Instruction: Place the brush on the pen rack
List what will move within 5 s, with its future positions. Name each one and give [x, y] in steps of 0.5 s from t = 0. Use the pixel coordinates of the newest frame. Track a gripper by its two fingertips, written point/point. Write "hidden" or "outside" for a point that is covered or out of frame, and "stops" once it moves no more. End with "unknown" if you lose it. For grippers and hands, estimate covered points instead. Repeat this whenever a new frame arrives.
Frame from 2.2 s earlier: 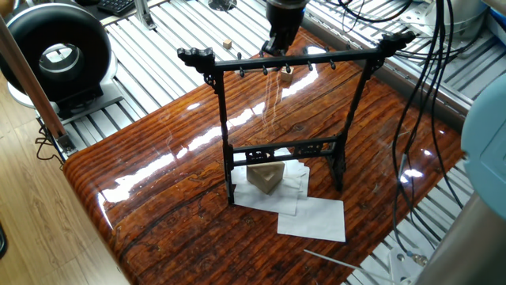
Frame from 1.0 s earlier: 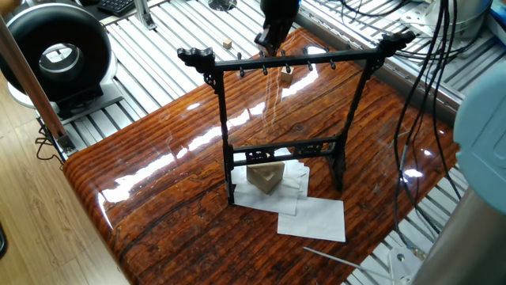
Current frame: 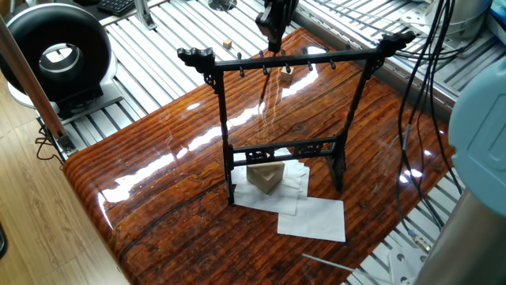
calligraphy brush: [265, 87] [268, 94] [269, 95] [269, 94] [270, 93] [274, 93] [277, 93] [277, 93] [271, 89] [267, 93] [260, 103]
gripper: [273, 52]/[273, 51] [272, 49]/[272, 49] [271, 48]/[271, 48] [271, 46]/[272, 46] [272, 45]/[272, 45] [274, 43]/[274, 43] [278, 41]/[278, 41] [280, 44]/[280, 44] [277, 45]/[278, 45] [267, 55]/[267, 55] [262, 60]/[262, 60]

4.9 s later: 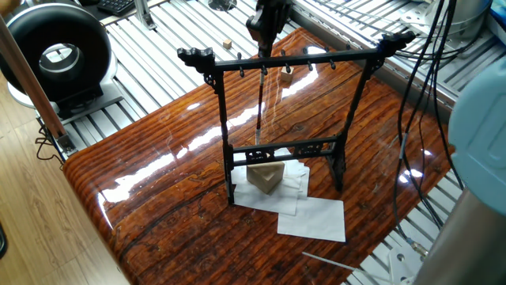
calligraphy brush: [260, 103] [260, 104] [266, 107] [270, 106] [271, 108] [274, 120] stops
gripper: [263, 58]/[263, 58] [263, 60]/[263, 60] [267, 57]/[267, 57] [275, 55]/[275, 55] [277, 60]/[277, 58] [280, 68]/[282, 61] [278, 77]/[281, 70] [278, 85]/[283, 78] [292, 86]/[297, 78] [297, 87]/[302, 79] [289, 85]/[296, 80]

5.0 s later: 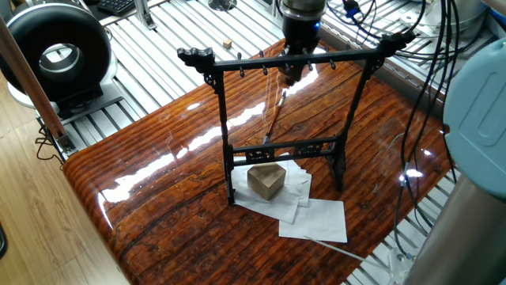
gripper: [289, 85]/[296, 80] [281, 85]/[287, 82] [276, 85]/[280, 84] [273, 82]/[277, 81] [275, 83]/[279, 81] [277, 85]/[281, 83] [275, 86]/[279, 85] [276, 91]/[280, 89] [276, 94]/[281, 92] [275, 99]/[281, 96] [275, 107]/[280, 105]

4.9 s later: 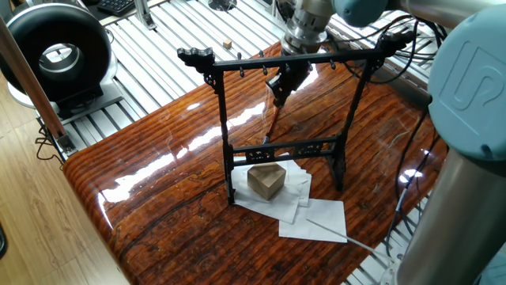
gripper: [275, 106]/[280, 104] [270, 114]/[276, 112] [268, 116]/[275, 115] [270, 117]/[276, 115] [267, 119]/[277, 118] [264, 120]/[274, 120] [269, 123]/[279, 122] stops

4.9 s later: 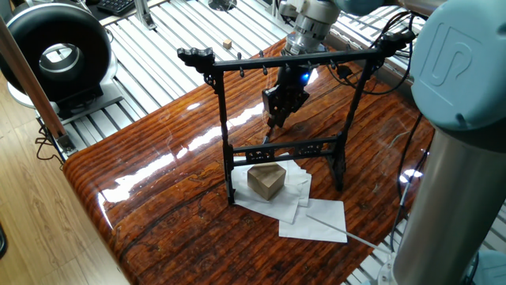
gripper: [270, 125]/[279, 124] [271, 123]/[279, 123] [269, 122]/[276, 122] [268, 122]/[274, 123] [268, 123]/[275, 124] [264, 121]/[276, 123] [262, 120]/[275, 122] [261, 118]/[275, 120] [262, 118]/[276, 119] [268, 119]/[274, 120] [278, 123]/[278, 123]

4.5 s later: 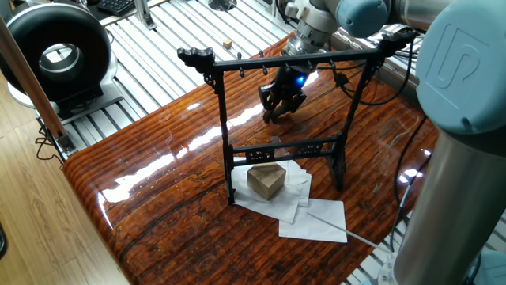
calligraphy brush: [274, 121] [278, 121] [283, 122] [287, 122] stops
gripper: [270, 120]/[274, 120] [278, 123]/[279, 123] [283, 121]/[284, 121] [283, 115]/[283, 115] [273, 110]/[282, 109] [274, 108]/[282, 106] [280, 105]/[285, 104] [275, 108]/[285, 106] [275, 112]/[284, 110] [276, 115]/[285, 113] [278, 116]/[287, 113]

